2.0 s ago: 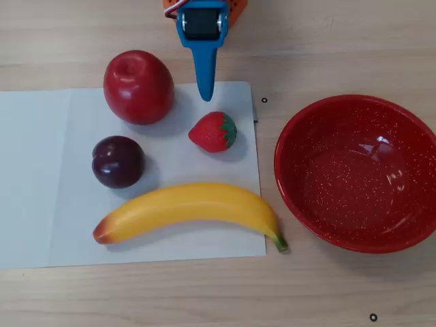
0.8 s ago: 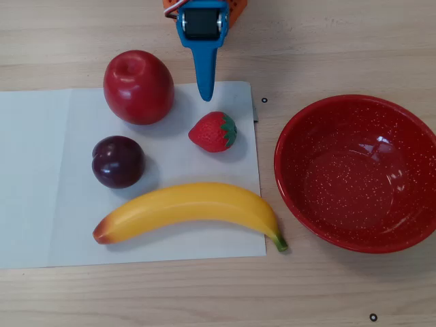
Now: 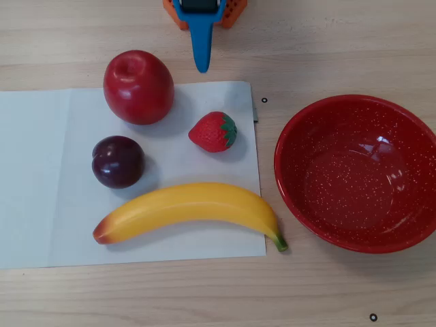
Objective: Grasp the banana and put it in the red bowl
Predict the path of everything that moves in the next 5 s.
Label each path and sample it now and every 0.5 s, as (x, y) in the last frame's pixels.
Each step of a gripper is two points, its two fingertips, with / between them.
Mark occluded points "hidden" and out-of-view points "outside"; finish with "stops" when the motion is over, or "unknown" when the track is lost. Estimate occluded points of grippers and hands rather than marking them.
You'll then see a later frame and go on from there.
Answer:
yellow banana: (190, 208) (190, 208) (190, 208) (190, 208) (190, 208) (190, 208) (190, 208) (190, 208) (189, 205) (188, 201) (174, 190)
blue robot gripper: (202, 72)/(202, 67) (192, 42)/(193, 40) (178, 66)/(180, 63) (186, 134)/(187, 106) (193, 203)/(194, 150) (198, 259)/(200, 185) (199, 264)/(201, 184) (201, 251)/(202, 181) (200, 226)/(201, 183) (199, 223)/(200, 179) (187, 217)/(190, 168)

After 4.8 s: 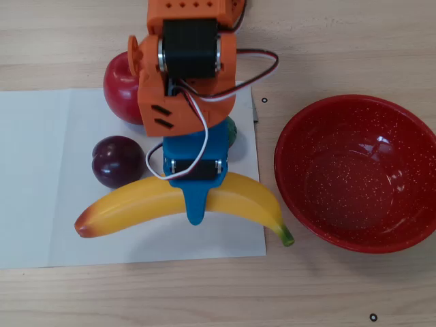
yellow banana: (184, 199) (160, 176) (245, 138) (341, 125) (356, 168) (351, 171) (352, 171) (352, 173) (351, 173) (352, 173) (354, 171)
blue robot gripper: (196, 224)/(198, 177) (174, 205)/(180, 154) (258, 167)/(246, 126) (354, 151)/(324, 117) (366, 166)/(326, 135) (350, 145)/(324, 123) (313, 103)/(300, 88) (263, 64)/(258, 56) (218, 58)/(217, 54) (197, 89)/(197, 83) (202, 104)/(202, 97)

